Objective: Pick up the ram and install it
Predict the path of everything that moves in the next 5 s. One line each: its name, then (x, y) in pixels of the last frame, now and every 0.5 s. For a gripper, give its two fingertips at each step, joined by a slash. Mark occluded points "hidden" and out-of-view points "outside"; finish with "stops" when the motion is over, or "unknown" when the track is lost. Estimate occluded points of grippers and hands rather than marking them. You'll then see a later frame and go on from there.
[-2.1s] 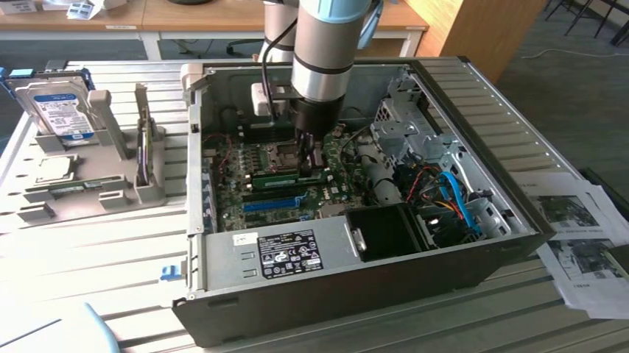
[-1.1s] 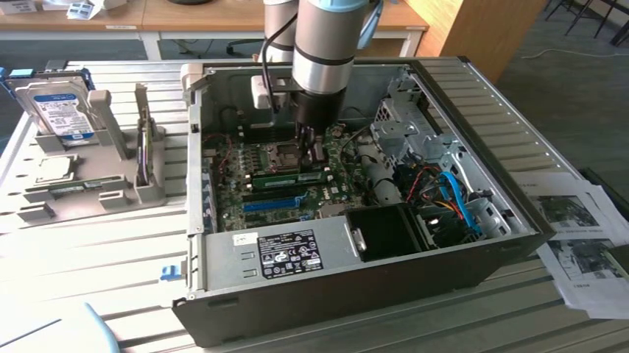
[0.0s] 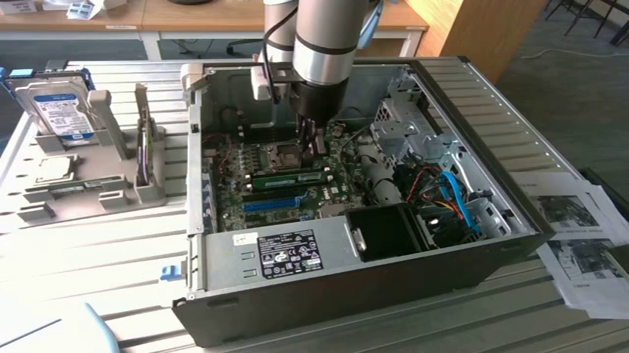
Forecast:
black gripper: (307, 167)/(306, 162) (307, 164)/(306, 159) (307, 161)/(306, 156) (308, 158)/(307, 153) (308, 155)/(307, 150) (309, 152)/(308, 147) (310, 149)/(309, 144) (310, 146)/(309, 141) (311, 143)/(310, 138) (311, 140)/(310, 135) (312, 137)/(311, 132)

